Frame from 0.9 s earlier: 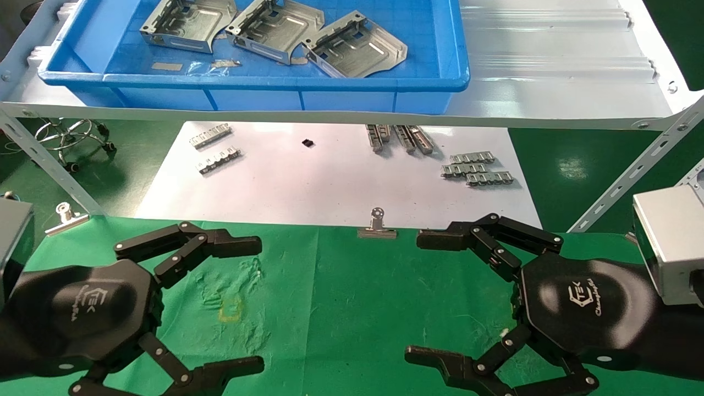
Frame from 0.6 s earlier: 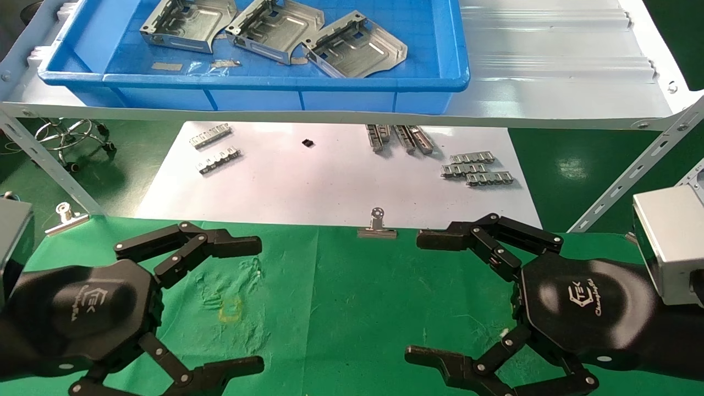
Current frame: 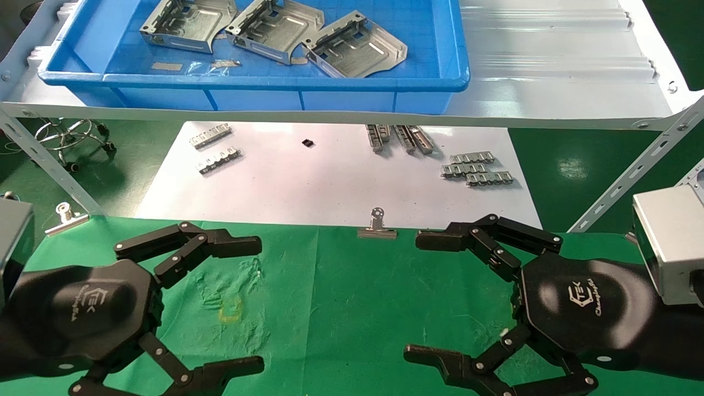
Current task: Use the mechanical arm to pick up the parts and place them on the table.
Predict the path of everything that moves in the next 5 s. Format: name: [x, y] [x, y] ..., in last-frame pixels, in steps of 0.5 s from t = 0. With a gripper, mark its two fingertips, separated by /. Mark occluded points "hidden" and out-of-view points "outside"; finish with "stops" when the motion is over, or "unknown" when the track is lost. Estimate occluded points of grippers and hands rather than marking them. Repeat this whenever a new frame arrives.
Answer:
stamped metal bracket: [189, 21] [189, 21] [189, 21] [189, 21] [189, 21] [188, 21] [184, 20] [184, 15] [192, 7] [208, 61] [229, 208]
robot's left gripper: [240, 354]/[241, 260] [259, 215]/[240, 152] [249, 74]/[215, 39] [211, 24]/[171, 1] [192, 20]/[150, 2] [184, 27]/[146, 11] [174, 24]/[149, 14] [162, 8]/[153, 4] outside outside [219, 169]/[218, 158]
robot's right gripper: [377, 359]/[385, 250] [371, 348]/[378, 256] [362, 321]/[366, 275] [360, 303]/[362, 291] stops

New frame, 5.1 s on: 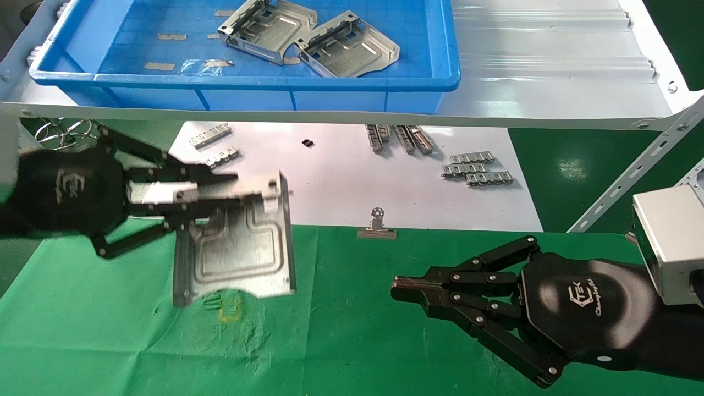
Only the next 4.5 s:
stamped metal bracket: [233, 238] [209, 334] [227, 314] stops
robot's left gripper: [221, 211]/[221, 200] [212, 303]/[214, 295] [221, 297]/[222, 289] [218, 298]/[220, 290] [213, 305]/[216, 284] [226, 319]/[229, 272] [237, 327]/[238, 261] [243, 339]/[243, 261] [238, 366]/[241, 271] [234, 378]/[240, 275]
robot's right gripper: [361, 300]/[361, 294] [361, 300]/[361, 294] [361, 300]/[361, 294] [361, 300]/[361, 294] [361, 300]/[361, 294] [360, 301]/[361, 293] [361, 315]/[365, 280] [368, 341]/[375, 260] [376, 357]/[384, 250] [377, 359]/[385, 249]

